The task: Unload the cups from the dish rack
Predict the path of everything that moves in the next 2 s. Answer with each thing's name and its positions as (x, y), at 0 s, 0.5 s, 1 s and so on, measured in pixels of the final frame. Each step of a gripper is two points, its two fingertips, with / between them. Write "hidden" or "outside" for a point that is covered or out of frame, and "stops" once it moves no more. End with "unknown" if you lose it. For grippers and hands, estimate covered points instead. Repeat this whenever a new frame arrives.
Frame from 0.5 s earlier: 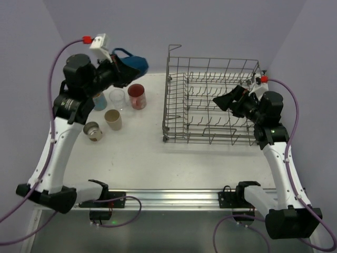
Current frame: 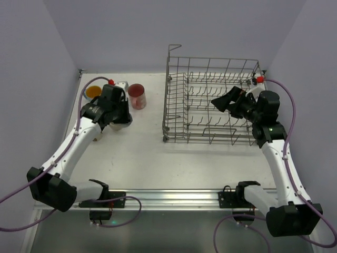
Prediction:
dark blue mug: (123, 119) (131, 126) (134, 128) stops
robot's left gripper: (128, 118)/(130, 118) (138, 126)/(139, 126) (140, 129)/(141, 129) (139, 127)/(142, 127) (129, 120)/(146, 122)
robot's right gripper: (212, 101)/(225, 106) (209, 107)/(225, 112) (211, 108)/(228, 112) stops

